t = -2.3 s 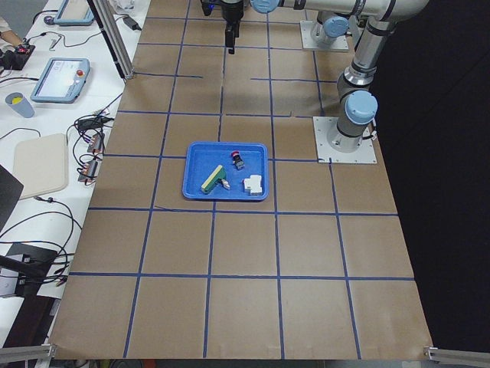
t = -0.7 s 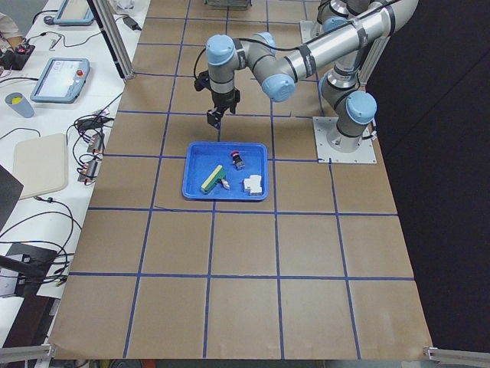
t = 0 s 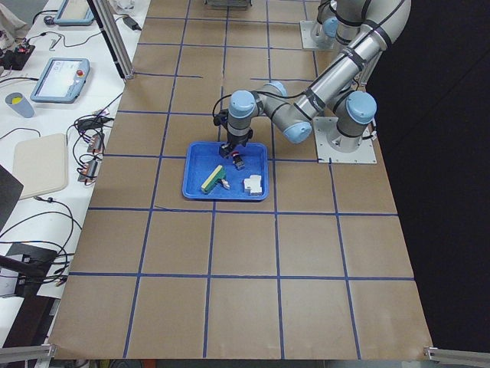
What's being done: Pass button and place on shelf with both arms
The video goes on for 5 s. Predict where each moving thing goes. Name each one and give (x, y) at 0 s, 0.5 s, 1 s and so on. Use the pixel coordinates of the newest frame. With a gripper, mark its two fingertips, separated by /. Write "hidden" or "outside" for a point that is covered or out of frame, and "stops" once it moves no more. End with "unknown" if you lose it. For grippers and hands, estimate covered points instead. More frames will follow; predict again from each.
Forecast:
red-capped push button: (237, 159) (237, 159) (237, 159) (237, 159) (225, 121) (221, 79) (225, 52) (233, 33) (240, 16) stops
black two-finger gripper: (226, 158)/(221, 153) (235, 163)/(226, 159) (239, 164)/(229, 161) (238, 161)/(231, 160) (228, 121)/(221, 121) (224, 78)/(217, 78) (228, 51)/(221, 51) (235, 32)/(229, 33) (242, 15)/(236, 16) stops

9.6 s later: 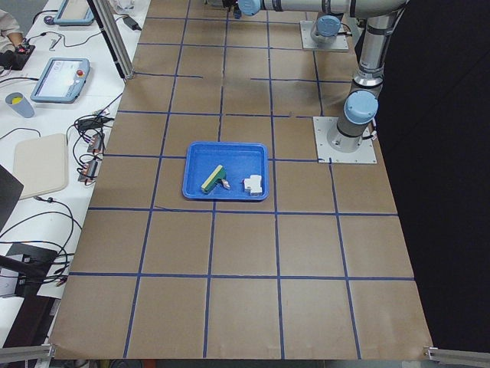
black two-finger gripper: (237, 8)/(229, 11) (233, 13)/(228, 18) (229, 17)/(227, 25) (237, 27)/(235, 34) (244, 37)/(244, 44) (250, 45)/(251, 51) (248, 46)/(248, 51) stops

